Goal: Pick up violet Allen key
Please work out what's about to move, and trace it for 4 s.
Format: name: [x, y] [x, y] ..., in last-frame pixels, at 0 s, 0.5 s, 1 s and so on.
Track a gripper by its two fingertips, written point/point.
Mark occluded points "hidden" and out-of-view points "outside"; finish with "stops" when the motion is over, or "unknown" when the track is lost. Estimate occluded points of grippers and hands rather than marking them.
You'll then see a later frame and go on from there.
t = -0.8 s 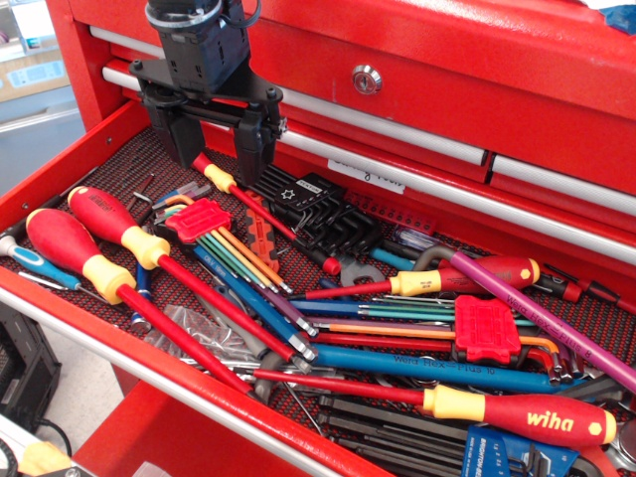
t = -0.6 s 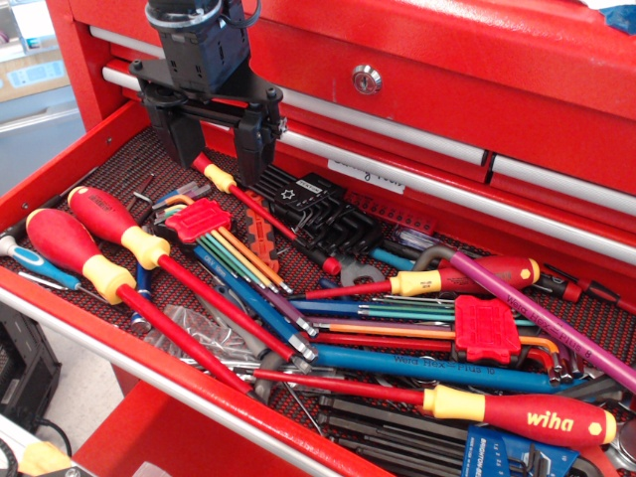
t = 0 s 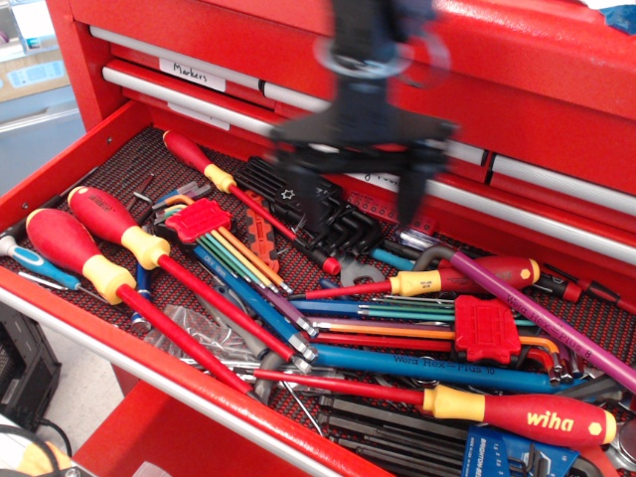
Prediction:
violet Allen key: [537, 314] [537, 314] [537, 314] [537, 314] [538, 310] [542, 301] [533, 310] [518, 269] [498, 179]
multicolour hex key set in red holder: [462, 328] [462, 328] [462, 328] [462, 328] [461, 328] [453, 325] [439, 323] [433, 323] [433, 323]
black robot gripper: [315, 230]/[404, 225] [482, 305]/[571, 305] [538, 353]/[617, 350] [561, 374]/[634, 364] [563, 373]/[631, 352] [566, 370]/[606, 343] [564, 376]/[591, 353] [559, 322]/[580, 302] [540, 237]/[557, 216]

